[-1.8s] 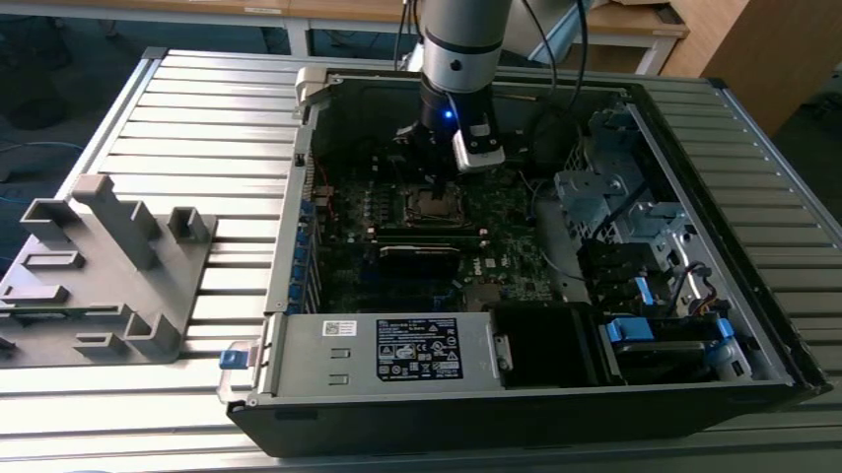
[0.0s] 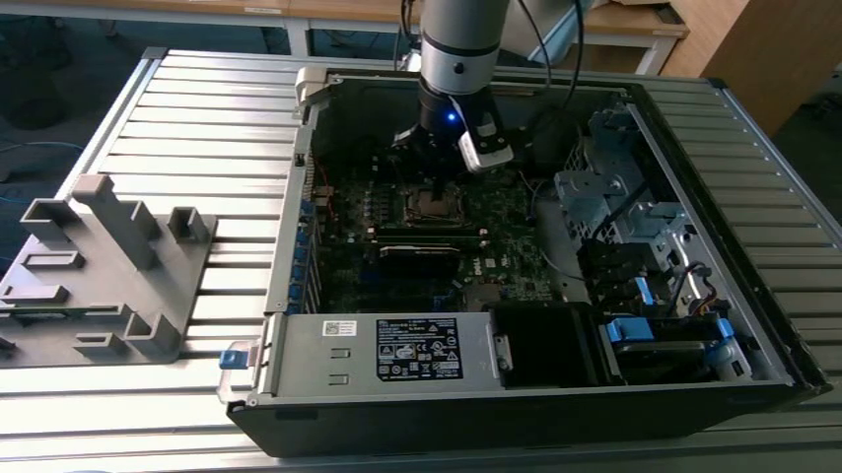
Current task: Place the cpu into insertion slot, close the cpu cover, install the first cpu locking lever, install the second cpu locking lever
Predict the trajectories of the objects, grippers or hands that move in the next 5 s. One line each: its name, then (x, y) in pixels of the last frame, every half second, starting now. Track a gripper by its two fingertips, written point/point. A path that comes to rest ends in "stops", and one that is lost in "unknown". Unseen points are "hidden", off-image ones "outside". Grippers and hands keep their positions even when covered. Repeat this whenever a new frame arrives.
gripper: (442, 195)/(441, 195) (438, 196)/(437, 196) (433, 198)/(432, 198) (429, 199)/(428, 199) (424, 201)/(423, 201) stops

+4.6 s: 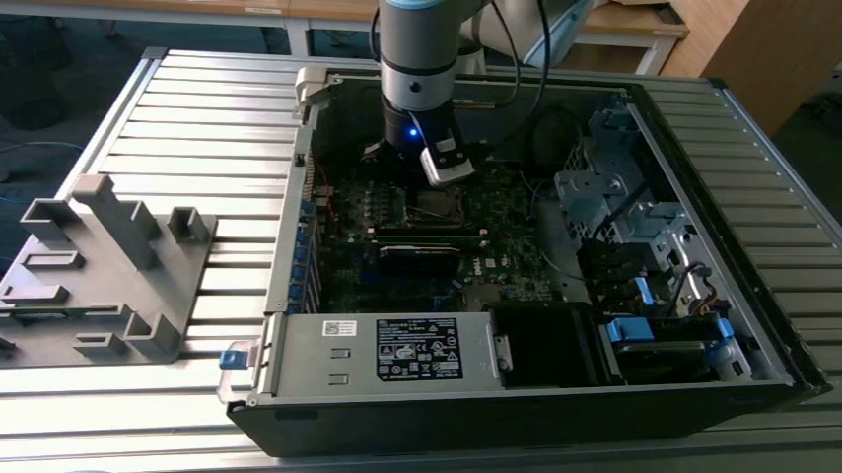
gripper: (418, 204)/(417, 204) (417, 204)/(417, 204) (417, 204)/(416, 204) (417, 204)/(416, 204) (417, 203)/(416, 203) (417, 200)/(416, 200) (417, 196)/(417, 196) (417, 194)/(417, 194) (418, 194)/(418, 194) (425, 194)/(424, 194) (433, 194)/(433, 194)

